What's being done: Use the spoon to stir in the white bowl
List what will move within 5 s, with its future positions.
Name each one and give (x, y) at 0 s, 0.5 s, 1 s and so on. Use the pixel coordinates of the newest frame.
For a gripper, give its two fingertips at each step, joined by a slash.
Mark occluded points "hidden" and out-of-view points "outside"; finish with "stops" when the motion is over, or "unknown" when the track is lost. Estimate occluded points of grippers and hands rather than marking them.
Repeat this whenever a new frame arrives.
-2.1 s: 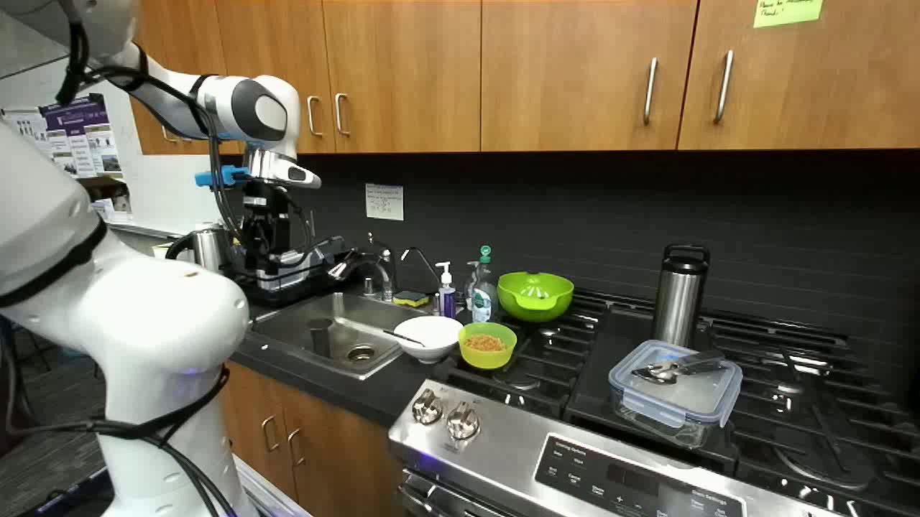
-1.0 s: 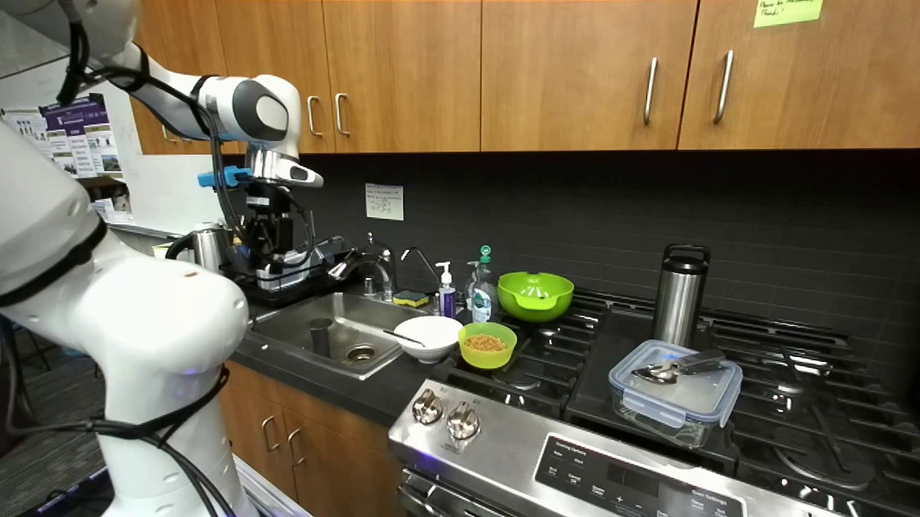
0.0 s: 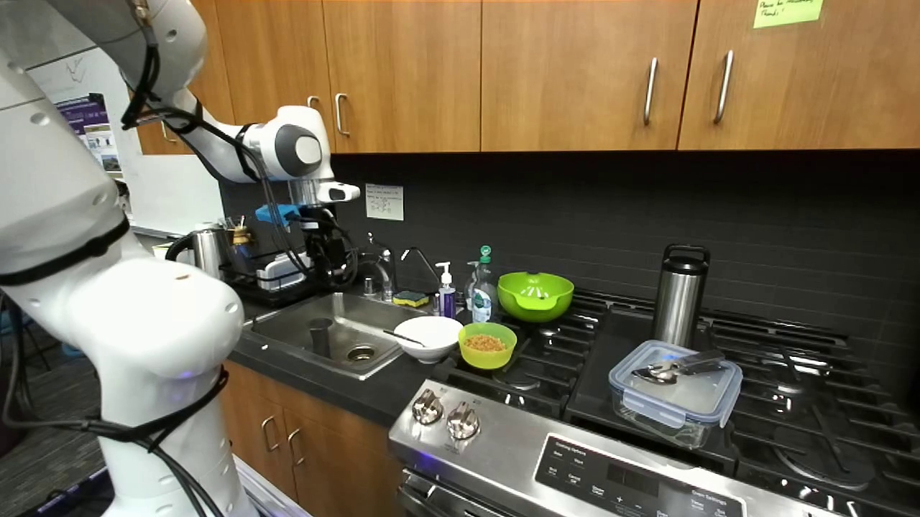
gripper: (339, 284)/(322, 277) (362, 298)/(348, 290) (375, 312)/(362, 304) (384, 321)/(368, 316) (390, 321)/(367, 319) (404, 318)/(376, 324) (403, 317)/(373, 329) (409, 319)/(379, 337) (409, 315)/(380, 336) stops

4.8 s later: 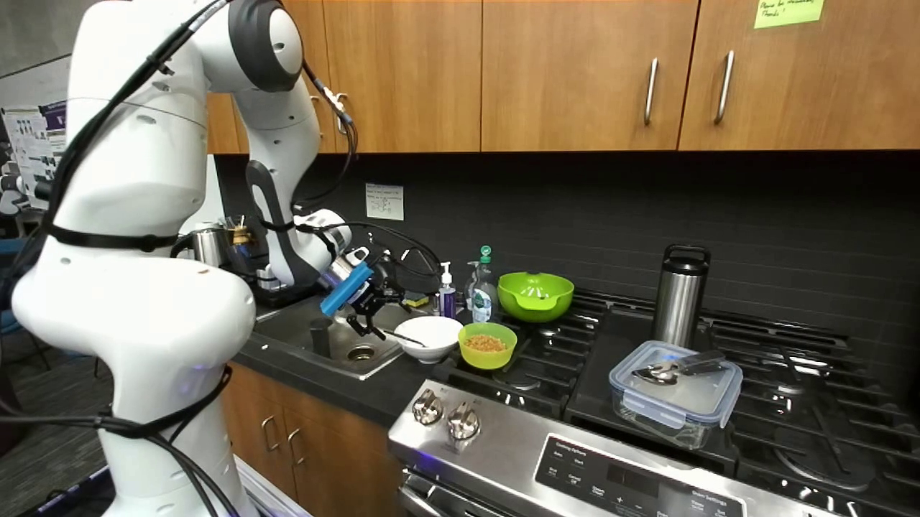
black spoon: (407, 339) (407, 339) (407, 339) (407, 339) (410, 337) (414, 335) (415, 334) (415, 333) (415, 333) (424, 332) (424, 333)
gripper: (410, 312)/(386, 336) (411, 311)/(389, 335) (412, 311)/(389, 336) (411, 314)/(388, 339) (409, 319)/(395, 335) (404, 325)/(403, 327) (404, 324)/(402, 325) (406, 322)/(405, 323) (405, 318)/(403, 319) (410, 311)/(409, 312) (414, 317)/(412, 318)

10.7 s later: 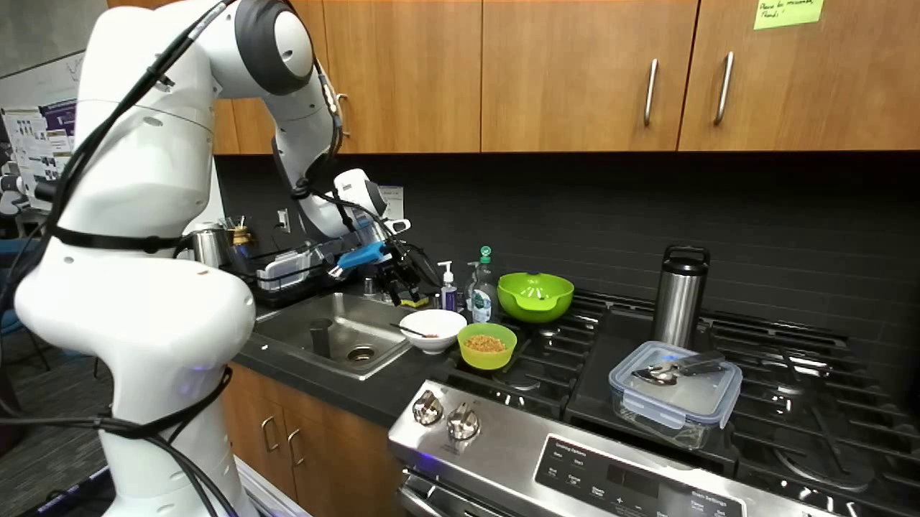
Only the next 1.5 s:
gripper: (417, 300)/(400, 303) (401, 298)/(376, 300) (366, 288)/(341, 288) (340, 285)/(314, 283)

